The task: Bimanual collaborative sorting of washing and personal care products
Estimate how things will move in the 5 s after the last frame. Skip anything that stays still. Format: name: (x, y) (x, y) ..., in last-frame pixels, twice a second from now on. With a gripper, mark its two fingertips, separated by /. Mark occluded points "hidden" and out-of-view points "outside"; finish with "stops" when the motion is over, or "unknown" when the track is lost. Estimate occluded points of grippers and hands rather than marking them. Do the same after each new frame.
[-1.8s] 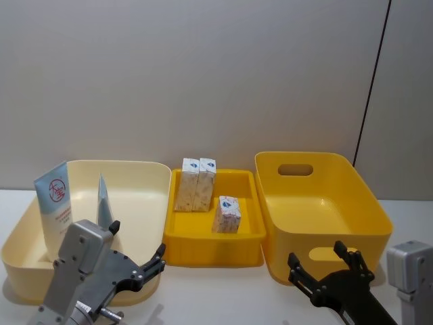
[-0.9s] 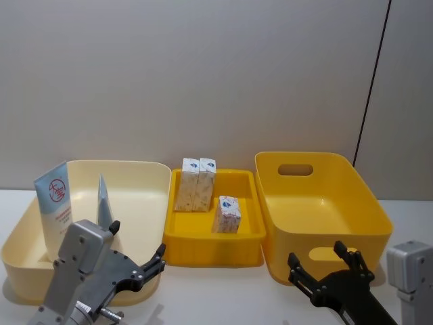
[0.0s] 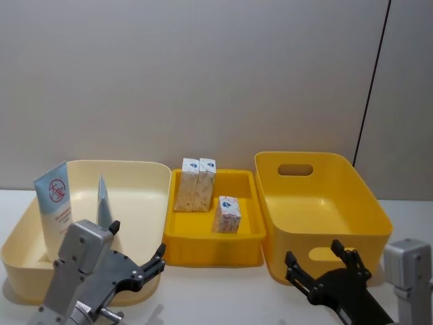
robot's right gripper: (289, 255)/(334, 242) (263, 224)/(308, 212) (244, 201)/(287, 193) (221, 197)/(263, 192) (217, 200)/(259, 196) (214, 209)/(255, 205) (210, 211)/(251, 207) (209, 213)/(249, 207) (206, 214)/(246, 208) (212, 213)/(237, 209) (215, 212)/(233, 210)

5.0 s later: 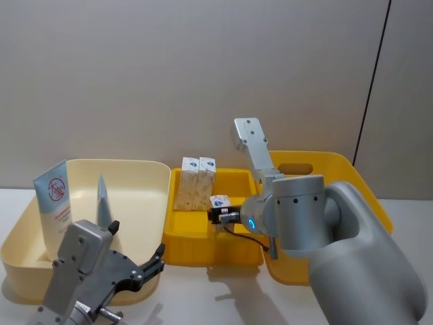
pink patterned tissue pack: (219, 215) (219, 215) (217, 208) (217, 175) (248, 143) (296, 122) (310, 146) (303, 160) (307, 174) (313, 193) (323, 221)
robot's right gripper: (215, 212)/(233, 210) (215, 212)/(233, 209) (213, 202)/(230, 199) (208, 170)/(226, 166) (228, 122)/(248, 117) (296, 115)/(317, 108) (302, 140)/(322, 134) (296, 149)/(315, 143) (301, 164)/(319, 158) (302, 177)/(327, 169) (295, 183)/(336, 171)

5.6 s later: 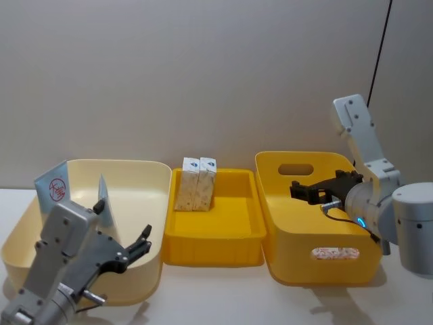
blue and white cleanser tube: (108, 224) (108, 224) (108, 224) (108, 224) (108, 224) (110, 223) (114, 223) (115, 223) (115, 223) (115, 223) (115, 218)
robot's left gripper: (102, 201)/(147, 226) (86, 199)/(131, 222) (76, 197)/(119, 215) (79, 192)/(120, 210) (90, 191)/(128, 209) (98, 192)/(131, 208) (108, 196)/(123, 204) (111, 199)/(120, 203) stops

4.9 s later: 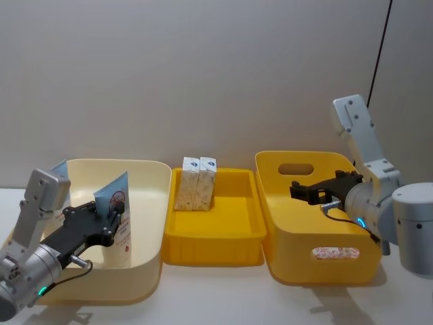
blue and white cleanser tube: (115, 223) (115, 198) (118, 165) (126, 131) (134, 119) (145, 120) (156, 121) (158, 123) (160, 126) stops
robot's left gripper: (111, 199)/(119, 203) (109, 184)/(117, 188) (111, 140)/(119, 144) (116, 105)/(124, 109) (122, 92)/(130, 96) (136, 92)/(144, 96) (144, 97)/(152, 102) (147, 100)/(155, 105) (149, 104)/(157, 108) stops
robot's right gripper: (295, 185)/(337, 172) (296, 185)/(337, 172) (296, 184)/(337, 171) (280, 177)/(320, 159) (254, 171)/(291, 148) (237, 178)/(270, 148) (209, 185)/(237, 148) (183, 187)/(204, 145) (168, 180)/(190, 137) (158, 176)/(178, 136) (157, 170)/(172, 141)

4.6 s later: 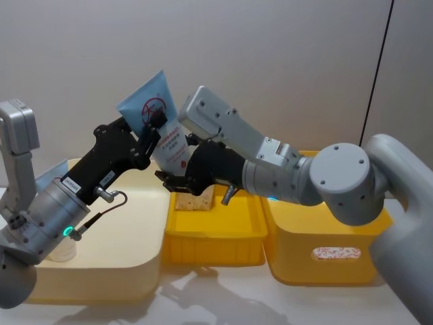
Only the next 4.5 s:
blue and white cleanser tube: (161, 128) (161, 128) (161, 128) (161, 128) (162, 128) (186, 116) (241, 96) (281, 99) (285, 126) (289, 153)
robot's left gripper: (150, 105)/(158, 110) (150, 105)/(158, 110) (151, 106)/(159, 110) (151, 106)/(159, 110) (145, 100)/(169, 113) (137, 97)/(175, 117) stops
robot's right gripper: (157, 174)/(176, 138) (157, 170)/(171, 142) (156, 169)/(170, 142) (156, 169)/(170, 142) (156, 169)/(170, 142) (179, 156)/(194, 131) (236, 130)/(254, 109) (278, 133)/(296, 115) (287, 158)/(303, 141) (290, 184)/(304, 169)

